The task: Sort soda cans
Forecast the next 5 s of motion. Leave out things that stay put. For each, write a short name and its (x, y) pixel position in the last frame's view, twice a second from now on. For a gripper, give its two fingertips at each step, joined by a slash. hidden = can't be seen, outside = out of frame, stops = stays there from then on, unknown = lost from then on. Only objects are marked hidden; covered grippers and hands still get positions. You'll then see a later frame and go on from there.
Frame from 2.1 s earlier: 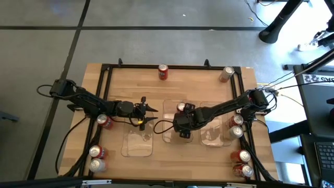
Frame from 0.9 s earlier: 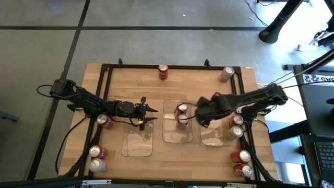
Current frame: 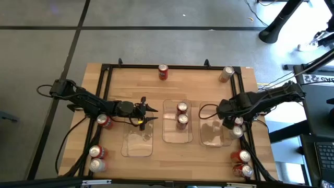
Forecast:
red soda can with white lettering: (235, 122) (235, 122) (235, 122) (235, 122) (236, 123) (236, 124) (233, 128) (230, 132) (227, 136) (216, 133) (186, 117)
silver soda can: (234, 133) (234, 133) (234, 134) (235, 135) (235, 136) (236, 137) (236, 139) (237, 141) stops
clear plastic tray: (215, 124) (215, 124) (215, 124) (215, 124) (215, 124) (215, 124) (211, 125) (206, 126) (202, 127) stops
robot's right gripper: (228, 122)/(235, 110) (234, 124)/(239, 112) (234, 125)/(238, 113) (234, 127)/(238, 115) (237, 129)/(240, 117) (236, 128)/(239, 119) (232, 129)/(236, 120) (231, 137)/(237, 129) (228, 139)/(234, 132) (220, 136)/(228, 130) (190, 120)/(193, 111)

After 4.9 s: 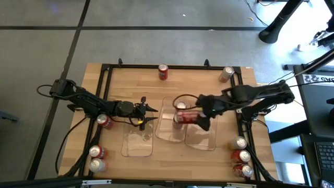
red soda can with white lettering: (187, 117) (178, 116) (176, 111) (171, 106) (169, 103) stops
robot's left gripper: (158, 112)/(158, 118) (160, 112)/(160, 117) (167, 101)/(167, 112) (168, 95)/(169, 106) (171, 96)/(172, 107) (172, 97)/(172, 108) (166, 95)/(167, 107) (161, 94)/(163, 105) (163, 98)/(163, 104) (164, 100)/(164, 103) (161, 102)/(161, 105)
robot's right gripper: (194, 121)/(198, 113) (186, 119)/(188, 109) (185, 113)/(186, 102) (177, 106)/(178, 95) (174, 108)/(174, 97) (174, 107)/(173, 96) (176, 106)/(175, 95) (177, 106)/(177, 95) (177, 106)/(176, 95) (173, 105)/(173, 94) (171, 105)/(171, 95)

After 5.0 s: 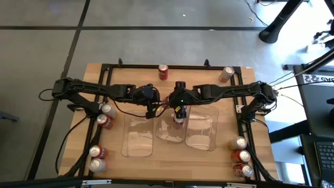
robot's left gripper: (161, 102)/(161, 105) (158, 105)/(158, 108) (158, 105)/(158, 108) (158, 105)/(158, 108) (158, 105)/(158, 108) (161, 107)/(161, 109) (159, 111)/(159, 114) stops
robot's right gripper: (171, 105)/(171, 95) (172, 107)/(172, 96) (171, 109)/(171, 99) (171, 110)/(171, 98) (173, 109)/(173, 95) (192, 106)/(193, 93) (207, 121)/(211, 109) (214, 147)/(220, 135) (211, 167)/(219, 158) (231, 179)/(240, 167) (239, 181)/(246, 167)

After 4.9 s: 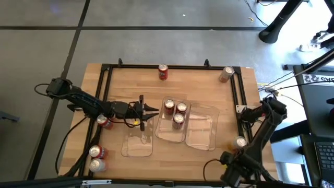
dark red soda can: hidden hidden hidden hidden hidden hidden hidden (199, 167) (179, 138) (167, 121) (166, 119)
robot's left gripper: (159, 111)/(159, 114) (159, 111)/(159, 114) (159, 111)/(159, 114) (159, 111)/(159, 114) (159, 111)/(159, 114) (159, 111)/(159, 114) (159, 111)/(159, 114) (159, 111)/(159, 114) (159, 112)/(159, 114) (158, 118)/(158, 121) (160, 119)/(160, 121)
robot's right gripper: (237, 180)/(244, 166) (246, 181)/(251, 167) (243, 177)/(248, 163) (242, 178)/(247, 164) (241, 181)/(246, 167) (244, 181)/(248, 170) (231, 181)/(236, 170) (203, 171)/(208, 160) (183, 144)/(185, 132) (172, 125)/(174, 114) (170, 124)/(171, 113)

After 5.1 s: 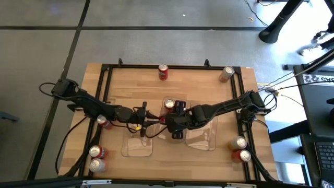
robot's right gripper: (170, 124)/(171, 113) (166, 121)/(168, 110) (165, 119)/(167, 109) (166, 121)/(168, 111) (166, 120)/(168, 111) (165, 122)/(168, 110) (167, 123)/(169, 110) (189, 140)/(192, 126) (205, 158)/(211, 144) (220, 172)/(228, 159) (236, 163)/(245, 152)

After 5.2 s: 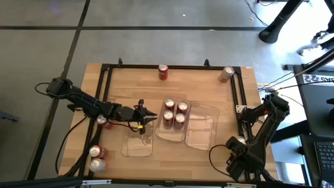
bright red soda can: hidden hidden hidden (239, 158) (234, 162) (222, 165) (209, 153) (201, 128) hidden hidden hidden
robot's right gripper: (238, 158)/(248, 148) (241, 159)/(250, 149) (238, 163)/(247, 154) (236, 164)/(245, 154) (235, 168)/(242, 160) (222, 170)/(229, 162) (212, 160)/(218, 150) (205, 131)/(211, 121) (203, 118)/(208, 109) (213, 119)/(217, 109) (212, 120)/(216, 111)

